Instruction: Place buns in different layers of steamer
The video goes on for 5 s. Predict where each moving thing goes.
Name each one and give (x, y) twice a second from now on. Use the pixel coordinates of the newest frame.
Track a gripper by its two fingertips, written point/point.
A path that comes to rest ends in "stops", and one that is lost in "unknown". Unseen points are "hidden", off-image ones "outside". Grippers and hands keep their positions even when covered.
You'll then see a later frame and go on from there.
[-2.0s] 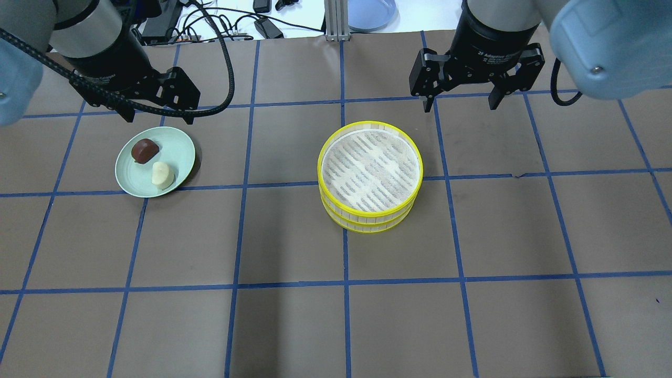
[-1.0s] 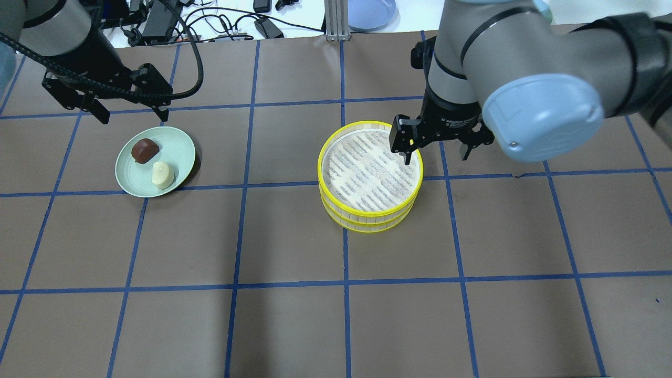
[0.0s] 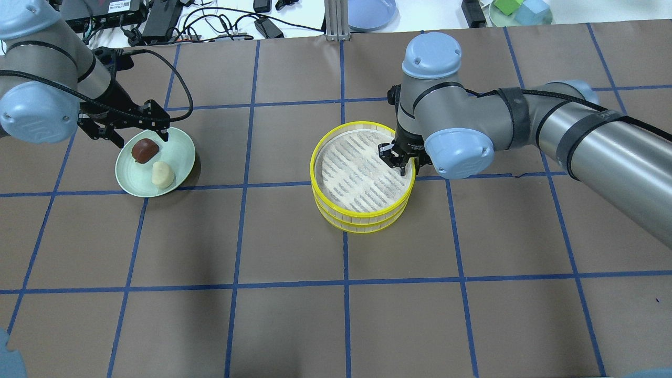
yellow-rimmed steamer tier: (362, 171) (384, 159) (457, 127) (500, 133) (539, 137) (534, 134) (530, 133) (533, 135) (532, 135) (509, 132) (456, 136)
white bun: (162, 174) (162, 174) (162, 174) (160, 173) (162, 169) (209, 139) (275, 129) (351, 156) (368, 177) (369, 182) (340, 178)
robot's left gripper: (125, 145)/(165, 139) (132, 157)/(169, 149) (139, 170)/(174, 160) (151, 178)/(176, 170) (158, 164)/(164, 163) (183, 126)/(188, 124) (272, 123)/(275, 121) (348, 154)/(351, 152) (359, 180)/(374, 173) (348, 182)/(383, 165) (305, 163)/(342, 151)
robot's right gripper: (401, 170)/(417, 169) (428, 153)/(432, 153) (516, 119)/(520, 119) (583, 121)/(587, 120) (590, 123)/(594, 122) (587, 120)/(592, 120) (583, 121)/(587, 120) (585, 122)/(590, 122) (584, 123)/(589, 122) (562, 122)/(567, 121) (510, 126)/(515, 126)

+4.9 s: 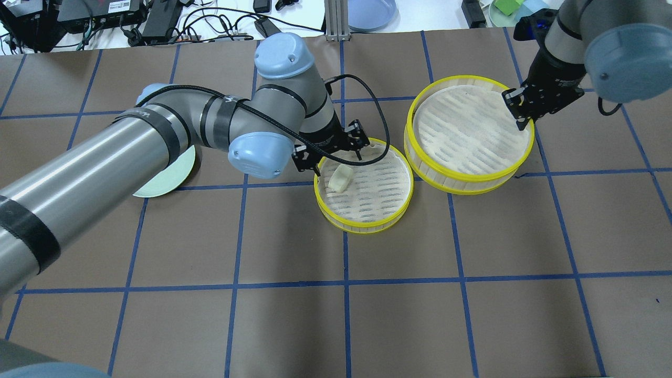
yellow-rimmed steamer tier: (468, 134) (405, 144) (362, 163) (362, 169) (362, 172) (363, 169) (367, 166) (368, 168) stops
brown bun: hidden (145, 150) (145, 150) (145, 150) (145, 150) (145, 150) (143, 150) (146, 135) (188, 123) (266, 132) (314, 146)
robot's left gripper: (320, 172)/(357, 157) (223, 126)/(261, 125) (161, 122)/(196, 129) (135, 129)/(164, 142) (123, 137)/(149, 152) (134, 142)/(156, 155) (143, 147)/(150, 151) (142, 130)/(147, 132) (185, 119)/(189, 119) (262, 124)/(265, 123) (336, 150)/(341, 147)
robot's right gripper: (520, 125)/(525, 125) (459, 138)/(463, 138) (412, 159)/(416, 159) (410, 170)/(414, 169) (410, 172)/(414, 171) (411, 160)/(415, 160) (415, 158)/(419, 158) (417, 165)/(421, 164) (413, 167)/(417, 166) (411, 157)/(424, 155) (416, 120)/(467, 114)

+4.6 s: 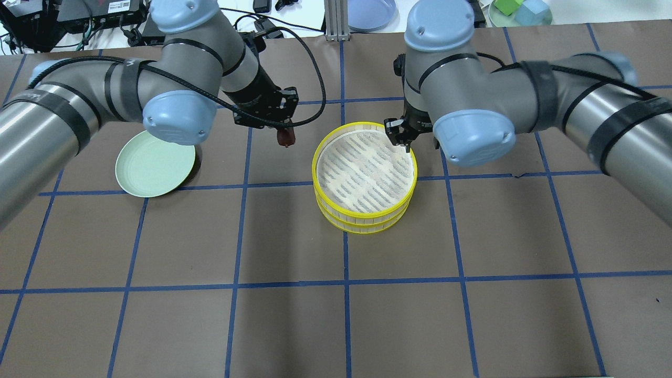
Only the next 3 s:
brown bun: (286, 134) (322, 149) (359, 164) (396, 178) stops
robot's left gripper: (282, 130)/(285, 128) (348, 156)/(353, 154) (351, 170)/(381, 155) (340, 163)/(380, 143) (269, 127)/(313, 117) (180, 109)/(228, 111) (145, 116)/(196, 122)
robot's right gripper: (410, 148)/(433, 145) (425, 111)/(479, 106) (474, 93)/(531, 88) (477, 93)/(534, 89) (476, 94)/(533, 89) stops

